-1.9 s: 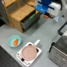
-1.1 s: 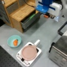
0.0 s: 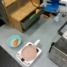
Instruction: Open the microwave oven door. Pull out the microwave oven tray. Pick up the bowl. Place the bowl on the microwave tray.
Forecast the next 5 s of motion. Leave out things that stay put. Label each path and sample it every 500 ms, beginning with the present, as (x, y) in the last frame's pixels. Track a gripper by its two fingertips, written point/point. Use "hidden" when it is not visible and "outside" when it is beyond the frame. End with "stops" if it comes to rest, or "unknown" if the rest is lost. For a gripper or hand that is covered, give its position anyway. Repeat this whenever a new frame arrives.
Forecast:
oven door with glass window: (64, 34) (64, 34) (64, 34) (64, 34) (64, 34) (64, 34) (64, 34) (63, 34) (61, 33) (59, 32) (57, 31)
gripper: (53, 13)/(63, 16) (58, 14)/outside (66, 20)/outside outside outside outside outside (66, 30)/outside (63, 29)/outside (59, 29)/outside (54, 29)/(62, 28)

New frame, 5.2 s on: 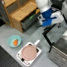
oven door with glass window: (56, 31) (55, 32) (54, 32) (54, 34) stops
gripper: (51, 29)/(59, 27) (47, 30)/(54, 29) (44, 30)/(52, 28) (44, 28)/(51, 26) (48, 30)/(56, 27) (55, 34)/(64, 30) (54, 35)/(62, 30) (56, 36)/(63, 30) (59, 37)/(66, 31) (61, 38)/outside (64, 39)/outside

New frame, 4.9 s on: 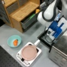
silver oven tray: hidden hidden hidden hidden hidden (65, 40) (65, 40) (64, 39) (62, 38) (61, 37) (61, 37)
gripper: (64, 39)/outside (64, 39)/outside outside outside outside (64, 36)/(66, 34) (64, 36)/(66, 34) (63, 35)/(64, 33) (61, 34)/(63, 32) (59, 33)/(61, 31) (59, 33)/(61, 31)

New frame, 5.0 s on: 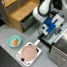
gripper: (59, 33)/(61, 31) (57, 35)/(62, 29) (54, 34)/(61, 28) (53, 32)/(60, 27) (53, 32)/(60, 28) (50, 30)/(59, 29) (53, 29)/(62, 29) (52, 26)/(61, 27) (52, 23)/(61, 24) (48, 19)/(57, 22) (43, 22)/(50, 25)

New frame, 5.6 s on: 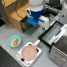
gripper: (36, 25)/(43, 29) (28, 27)/(35, 32) (21, 27)/(27, 32) (13, 27)/(19, 32) (6, 27)/(12, 32) (4, 31)/(10, 36) (5, 35)/(10, 39) (6, 36)/(11, 41) (7, 37)/(12, 41) (8, 38)/(11, 41) (9, 39)/(10, 40)

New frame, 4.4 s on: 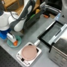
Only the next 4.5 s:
teal bowl: (14, 42) (14, 42) (13, 42) (14, 42) (15, 40) (17, 38) (20, 35) (24, 34) (28, 34) (30, 34)
orange toy carrot: (15, 43) (15, 43) (15, 44) (16, 43) (18, 42) (19, 40) (22, 37) (26, 37) (29, 37) (31, 37)
gripper: (8, 38)/(11, 41) (9, 39)/(10, 40) (9, 39)/(10, 40) (9, 38)/(10, 38) (10, 36)/(10, 37) (13, 35)/(13, 35) (16, 32)/(16, 32) (20, 31)/(21, 31) (23, 31)/(24, 32) (26, 31)/(26, 31)

